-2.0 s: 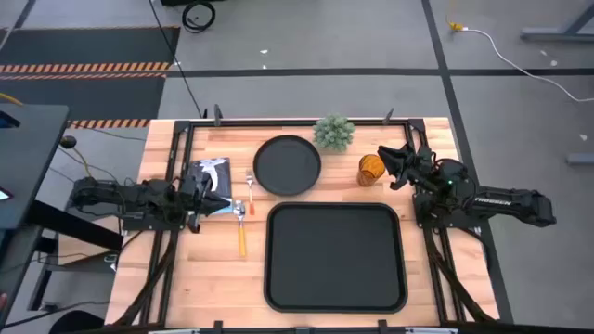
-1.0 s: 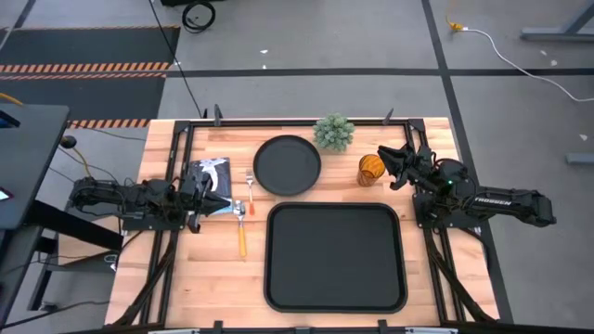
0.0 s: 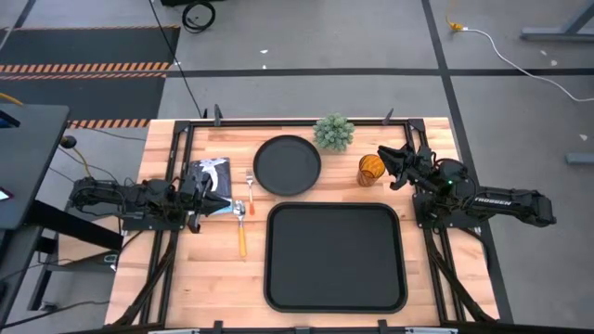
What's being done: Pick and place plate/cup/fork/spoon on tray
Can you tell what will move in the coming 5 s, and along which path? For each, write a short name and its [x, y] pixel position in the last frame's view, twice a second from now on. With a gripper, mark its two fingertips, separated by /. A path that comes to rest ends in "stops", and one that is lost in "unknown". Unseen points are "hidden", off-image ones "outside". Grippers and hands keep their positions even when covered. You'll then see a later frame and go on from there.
amber plastic cup: [370, 171] [370, 171] [370, 171] [370, 171] [370, 171] [370, 171] [370, 171] [366, 172] [353, 178] [349, 182] [349, 182]
robot's left gripper: [229, 203]/[229, 203] [218, 192]/[217, 192] [227, 172]/[227, 172] [235, 163]/[235, 163] [264, 165]/[265, 167] [291, 171]/[292, 176] [318, 172]/[319, 178] [330, 176]/[331, 183] [331, 178]/[330, 189] [339, 182]/[336, 192] [346, 184]/[341, 194]
robot's right gripper: [378, 150]/[379, 146] [381, 147]/[382, 144] [378, 142]/[380, 139] [371, 138]/[374, 135] [373, 137]/[377, 135] [378, 143]/[382, 141] [385, 158]/[389, 156] [375, 164]/[378, 162] [359, 172]/[362, 170] [359, 169]/[363, 167] [371, 167]/[374, 165]

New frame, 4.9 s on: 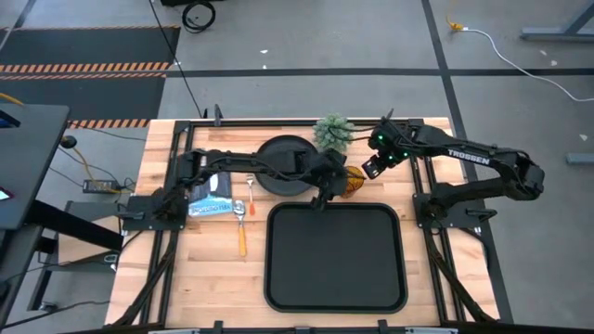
amber plastic cup: [349, 182] [349, 182] [347, 181] [349, 185] [356, 197] [365, 215] [366, 220] [366, 223] stops
robot's left gripper: [346, 183]/[342, 193] [344, 182]/[340, 191] [342, 185]/[340, 189] [344, 180]/[344, 181] [350, 209]/[350, 210] [365, 229]/[365, 230] [360, 230]/[360, 231] [353, 231]/[353, 232] [363, 228]/[359, 234] [363, 226]/[358, 234] [343, 224]/[339, 232]
robot's right gripper: [370, 167]/[374, 165] [370, 165]/[373, 163] [369, 164]/[372, 162] [368, 164]/[371, 162] [372, 158]/[374, 156] [375, 153]/[377, 152] [374, 152]/[376, 151] stops

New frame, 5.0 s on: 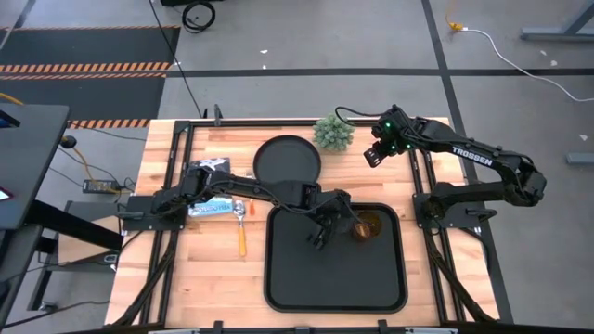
amber plastic cup: [367, 225] [367, 225] [367, 225] [372, 221] [375, 218] [378, 215] stops
robot's left gripper: [343, 224]/[339, 232] [348, 234]/[345, 242] [356, 241]/[352, 249] [359, 230]/[356, 238] [362, 224]/[360, 232] [364, 217]/[362, 225] [367, 211]/[365, 220] [360, 203]/[358, 211] [341, 192]/[340, 200] [320, 180]/[321, 188] [301, 164]/[303, 172]
robot's right gripper: [370, 151]/[372, 150] [369, 150]/[371, 149] [369, 150]/[371, 149] [369, 150]/[370, 149] [369, 151]/[371, 149] [369, 151]/[371, 149] [369, 151]/[371, 149] [369, 151]/[370, 149] [365, 147]/[367, 145] [353, 134]/[354, 133] [350, 135]/[352, 133]

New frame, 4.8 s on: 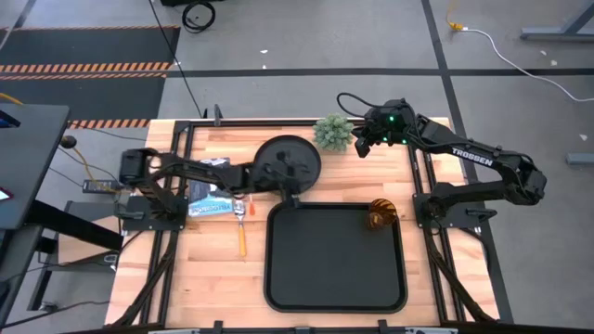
round black plate: [287, 165] [287, 165] [287, 165] [287, 165] [287, 165] [286, 166] [285, 167] [286, 175] [294, 206] [314, 238] [322, 247]
robot's left gripper: [309, 172]/[311, 180] [291, 151]/[294, 158] [266, 134]/[271, 137] [255, 141]/[260, 143] [252, 149]/[259, 154] [254, 153]/[259, 156] [257, 154]/[257, 154] [264, 147]/[264, 147] [279, 175]/[279, 175] [298, 204]/[298, 205] [316, 223]/[316, 224]
robot's right gripper: [351, 133]/[352, 131] [349, 136]/[351, 134] [348, 134]/[350, 132] [345, 136]/[347, 134] [345, 137]/[346, 135] [344, 138]/[345, 136] [344, 138]/[345, 136] [343, 138]/[345, 136] [344, 139]/[346, 137] [344, 149]/[345, 148] [343, 161]/[344, 159]

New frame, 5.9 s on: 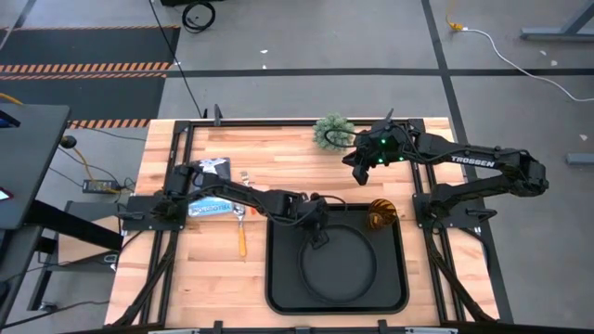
round black plate: [338, 263] [338, 263] [338, 263] [342, 264] [346, 266] [351, 267] stops
robot's left gripper: [322, 222]/[324, 226] [309, 226]/[309, 233] [295, 251]/[293, 257] [302, 246]/[301, 252] [313, 246]/[312, 253] [317, 247]/[316, 254] [295, 230]/[295, 236] [275, 211]/[275, 217] [259, 180]/[262, 186] [249, 176]/[254, 179] [246, 171]/[251, 173]
robot's right gripper: [342, 162]/[343, 160] [342, 162]/[343, 160] [341, 162]/[342, 160] [341, 162]/[342, 160] [341, 163]/[342, 161] [341, 163]/[342, 161] [341, 163]/[342, 161] [340, 165]/[341, 163] [335, 144]/[336, 141] [331, 145]/[332, 142] [328, 153]/[329, 150]

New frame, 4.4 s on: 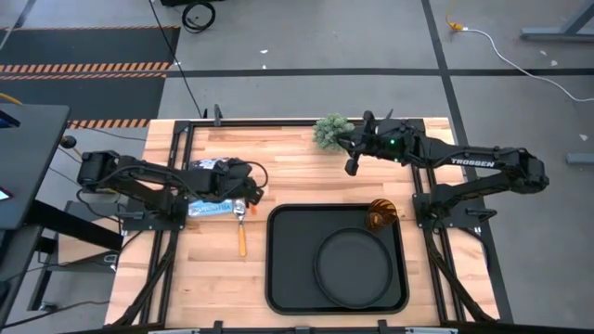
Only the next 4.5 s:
robot's left gripper: [249, 175]/[253, 178] [247, 173]/[252, 176] [240, 166]/[246, 167] [239, 170]/[249, 171] [237, 170]/[247, 170] [238, 172]/[247, 172] [238, 168]/[247, 168] [238, 167]/[247, 166] [239, 176]/[248, 175] [243, 183]/[251, 182]
robot's right gripper: [332, 140]/[333, 137] [328, 153]/[329, 150] [318, 153]/[319, 150] [318, 151]/[319, 149] [318, 145]/[319, 142] [318, 146]/[319, 143] [318, 147]/[319, 144] [317, 149]/[318, 146] [316, 150]/[316, 147] [315, 155]/[315, 152]

